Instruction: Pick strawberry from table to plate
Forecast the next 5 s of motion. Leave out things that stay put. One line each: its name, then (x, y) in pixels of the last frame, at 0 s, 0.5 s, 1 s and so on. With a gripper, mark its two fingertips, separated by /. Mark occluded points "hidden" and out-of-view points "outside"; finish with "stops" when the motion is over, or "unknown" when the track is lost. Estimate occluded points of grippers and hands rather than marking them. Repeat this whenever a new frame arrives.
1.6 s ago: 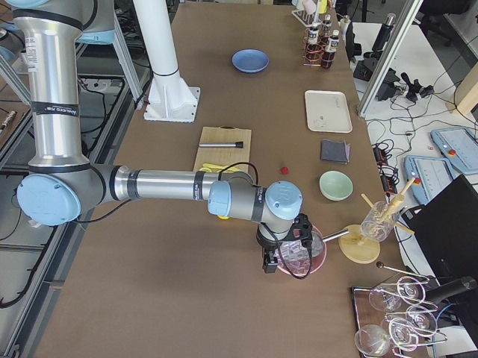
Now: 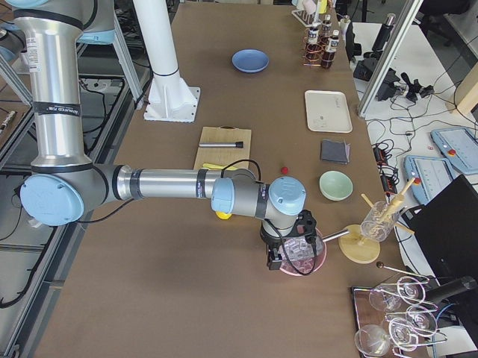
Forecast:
robot's left gripper: outside outside outside outside (280, 7)/(276, 12) (270, 30)/(267, 35) (262, 44)/(259, 49) (257, 49)/(254, 52) (255, 52)/(253, 54) (253, 53)/(253, 53) (262, 57)/(262, 57)
robot's right gripper: (266, 236)/(270, 264) (266, 235)/(271, 263) (269, 230)/(274, 257) (279, 210)/(286, 235) (282, 190)/(287, 213) (282, 182)/(286, 204) stops

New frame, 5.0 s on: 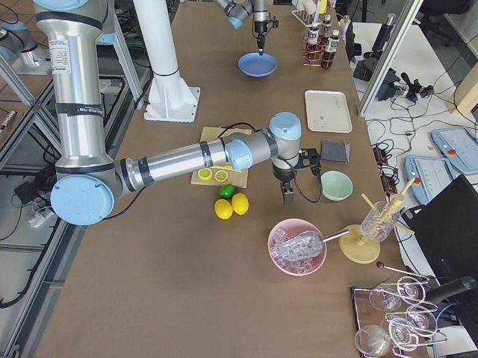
blue plate: (258, 64) (262, 76) (266, 88) (270, 99) (269, 103) stops
robot's left gripper: (261, 56)/(261, 56) (271, 68)/(271, 68) (273, 83)/(273, 84) (272, 89)/(272, 90) (271, 90)/(270, 91) (280, 68)/(278, 73) (286, 36)/(281, 42) (284, 2)/(277, 8) outside stops
robot's right gripper: (283, 182)/(287, 203) (283, 182)/(287, 203) (283, 182)/(287, 203) (282, 182)/(286, 203) (282, 183)/(286, 204) (282, 182)/(286, 202) (281, 183)/(285, 204) (281, 184)/(285, 205) (281, 185)/(285, 205) (289, 174)/(291, 192) (293, 157)/(294, 173)

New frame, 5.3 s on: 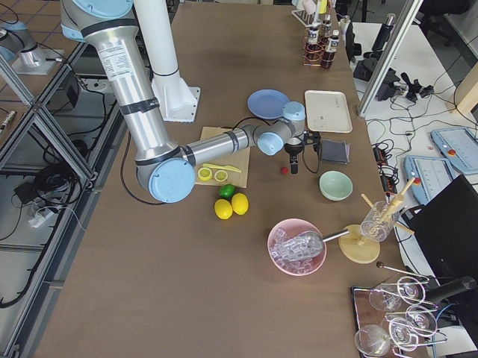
red strawberry: (285, 170) (285, 170) hidden hidden hidden (277, 109) (271, 106) (267, 104) stops
robot's right gripper: (291, 156)/(292, 171) (289, 160)/(289, 174) (287, 164)/(287, 177) (285, 166)/(285, 174) (289, 149)/(289, 154) (284, 116)/(282, 120) (270, 103)/(268, 108) (268, 103)/(265, 107) (267, 104)/(265, 108) (271, 99)/(266, 109) (287, 99)/(281, 111)

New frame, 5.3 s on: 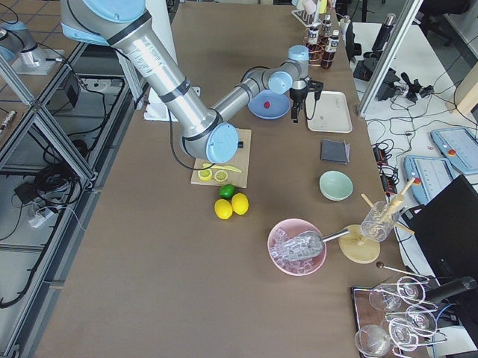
robot's right gripper: (299, 109)/(295, 122) (307, 154)/(310, 170) (295, 202)/(303, 224) (272, 233)/(279, 259) (265, 240)/(267, 266) stops

